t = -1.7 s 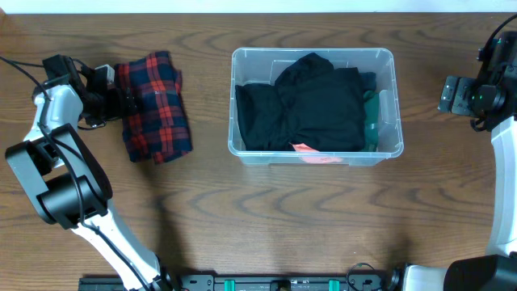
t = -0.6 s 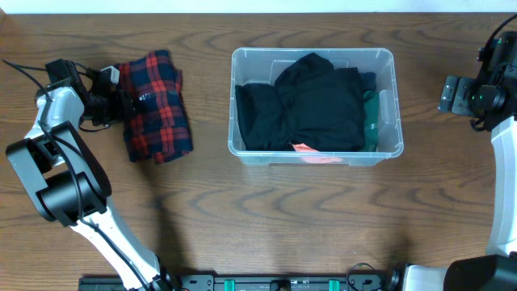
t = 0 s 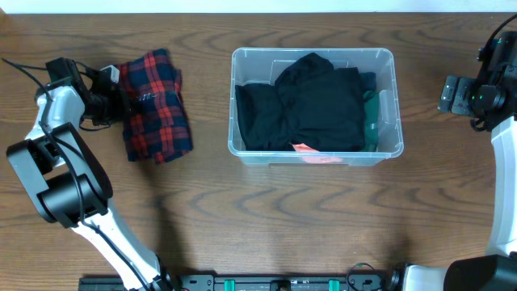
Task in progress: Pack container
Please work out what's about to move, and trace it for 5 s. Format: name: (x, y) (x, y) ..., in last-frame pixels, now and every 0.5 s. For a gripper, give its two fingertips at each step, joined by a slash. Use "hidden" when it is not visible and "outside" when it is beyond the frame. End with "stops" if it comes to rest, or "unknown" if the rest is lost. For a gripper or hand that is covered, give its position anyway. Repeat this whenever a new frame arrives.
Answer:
red and navy plaid cloth: (154, 106) (181, 79) (208, 52) (276, 78) (317, 98) (319, 109) (318, 111) stops
robot's left gripper: (132, 110)/(137, 108) (117, 80)/(123, 79) (191, 42)/(197, 47) (273, 69)/(276, 76) (296, 90)/(297, 97) (299, 103)/(300, 109) (299, 106)/(301, 113) (300, 82)/(307, 119) (304, 73)/(309, 82) (319, 76)/(320, 77) (333, 106)/(334, 106)

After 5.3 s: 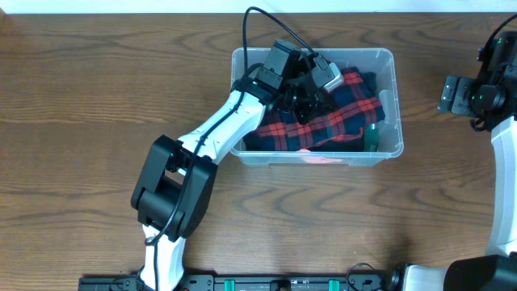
robot's left gripper: (333, 105)/(334, 106) (294, 56)/(296, 59) (167, 18)/(203, 31) (140, 29)/(177, 34) stops
robot's right gripper: (452, 96)/(503, 106) (452, 96)/(503, 106) (452, 96)/(503, 106) (452, 96)/(503, 106) (452, 96)/(503, 106) (452, 96)/(502, 106) (399, 88)/(454, 85) (391, 117)/(452, 107) (371, 149)/(422, 142) (383, 156)/(429, 156) (381, 158)/(425, 159)

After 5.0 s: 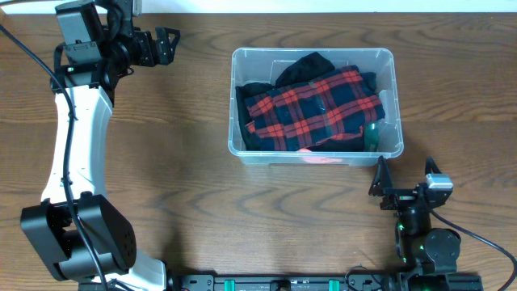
robot's left gripper: (140, 30)/(177, 34) (140, 29)/(177, 34) (140, 30)/(177, 34) (140, 30)/(177, 34) (140, 30)/(177, 35) (149, 70)/(184, 70) (145, 109)/(182, 107) (157, 154)/(193, 156) (164, 178)/(199, 181) (164, 178)/(200, 183) (156, 171)/(195, 176)

